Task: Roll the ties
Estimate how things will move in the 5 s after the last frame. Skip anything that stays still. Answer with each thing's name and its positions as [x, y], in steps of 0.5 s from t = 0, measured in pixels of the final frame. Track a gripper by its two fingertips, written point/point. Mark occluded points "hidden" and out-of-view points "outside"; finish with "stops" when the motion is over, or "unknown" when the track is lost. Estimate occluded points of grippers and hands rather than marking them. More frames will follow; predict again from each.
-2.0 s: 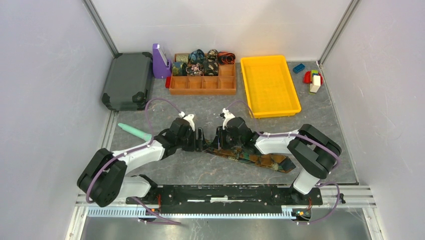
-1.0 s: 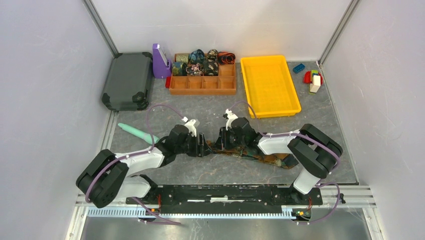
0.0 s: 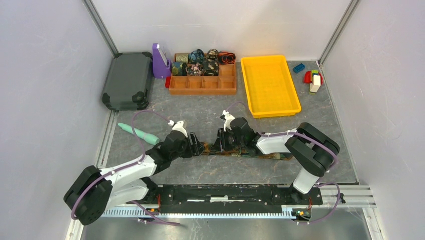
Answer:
robot's left gripper: [194, 149]/[204, 148] [198, 148]/[206, 148] [201, 148]/[206, 148] [201, 149]/[204, 149] [203, 151]/[206, 152] [204, 154]/[207, 154] [200, 152]/[203, 153] [198, 152]/[202, 152] [196, 149]/[200, 149] stops
robot's right gripper: [212, 148]/[214, 148] [211, 148]/[213, 148] [210, 149]/[214, 148] [213, 151]/[218, 148] [220, 152]/[224, 150] [222, 155]/[226, 153] [223, 145]/[228, 143] [226, 150]/[230, 148] [224, 146]/[230, 144] [208, 146]/[211, 144] [203, 151]/[205, 150]

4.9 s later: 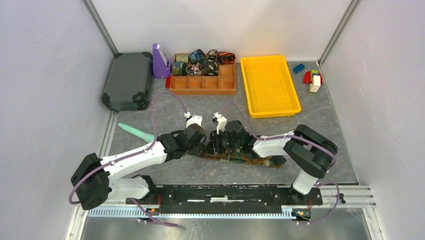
robot's left gripper: [195, 147]/[199, 148] [194, 146]/[198, 147] [193, 146]/[196, 147] [196, 146]/[200, 148] [204, 149]/[207, 151] [203, 149]/[209, 152] [202, 147]/[213, 153] [196, 147]/[211, 152] [184, 145]/[199, 146] [185, 146]/[199, 147] [188, 147]/[201, 148]
robot's right gripper: [203, 151]/[205, 150] [205, 152]/[207, 151] [226, 143]/[229, 141] [239, 138]/[243, 137] [240, 138]/[245, 137] [241, 139]/[246, 138] [239, 138]/[245, 137] [230, 140]/[239, 138] [210, 146]/[221, 141] [206, 147]/[213, 144] [209, 147]/[213, 145]

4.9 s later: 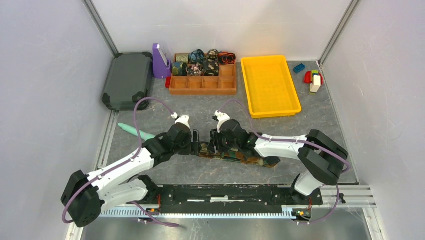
robot's left gripper: [187, 147]/[200, 147] [191, 149]/[203, 150] [193, 150]/[205, 151] [193, 150]/[205, 151] [193, 148]/[205, 149] [194, 148]/[206, 149] [194, 148]/[206, 149] [195, 146]/[207, 146] [198, 148]/[208, 148] stops

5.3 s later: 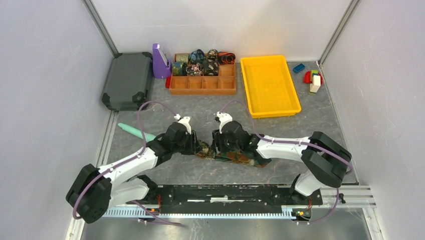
robot's left gripper: [197, 148]/[201, 148] [195, 146]/[201, 147] [191, 146]/[197, 147] [193, 146]/[198, 148] [198, 147]/[203, 149] [199, 147]/[209, 152] [199, 147]/[210, 152] [199, 145]/[210, 149] [190, 142]/[201, 144] [179, 145]/[188, 144] [181, 146]/[189, 146]
robot's right gripper: [212, 147]/[217, 144] [211, 151]/[216, 149] [214, 153]/[220, 151] [226, 145]/[234, 143] [231, 144]/[239, 142] [232, 144]/[242, 141] [232, 144]/[241, 141] [229, 143]/[238, 141] [221, 143]/[231, 140] [205, 143]/[216, 140] [202, 144]/[214, 142]

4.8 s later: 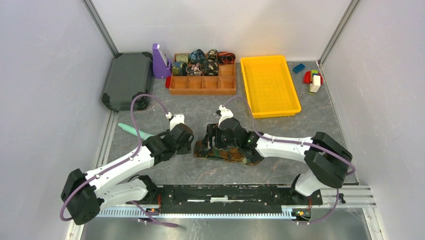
robot's left gripper: [180, 146]/[189, 146] [184, 147]/[192, 146] [186, 147]/[196, 147] [189, 146]/[202, 147] [192, 146]/[206, 148] [195, 147]/[208, 149] [198, 147]/[209, 148] [203, 148]/[210, 149] [204, 148]/[210, 148] [202, 149]/[207, 149] [200, 149]/[205, 150]
robot's right gripper: [203, 142]/[214, 140] [203, 145]/[213, 143] [207, 147]/[216, 145] [208, 148]/[217, 146] [212, 149]/[221, 147] [213, 148]/[222, 147] [214, 148]/[222, 147] [214, 148]/[223, 147] [213, 148]/[223, 146] [212, 146]/[219, 144] [210, 148]/[215, 147]

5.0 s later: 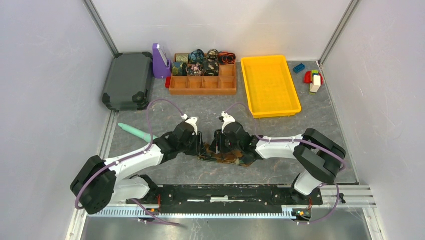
robot's left gripper: [200, 149]/[205, 150] [198, 148]/[204, 150] [199, 147]/[204, 149] [204, 148]/[209, 150] [207, 149]/[214, 152] [210, 149]/[220, 153] [211, 150]/[222, 154] [209, 148]/[223, 153] [202, 145]/[216, 149] [184, 146]/[199, 148] [192, 147]/[205, 149]
robot's right gripper: [210, 148]/[215, 147] [222, 142]/[228, 141] [232, 140]/[245, 139] [238, 136]/[253, 136] [243, 134]/[258, 135] [244, 134]/[259, 135] [240, 138]/[255, 138] [233, 141]/[246, 139] [222, 143]/[235, 140] [212, 149]/[223, 146] [213, 150]/[223, 148]

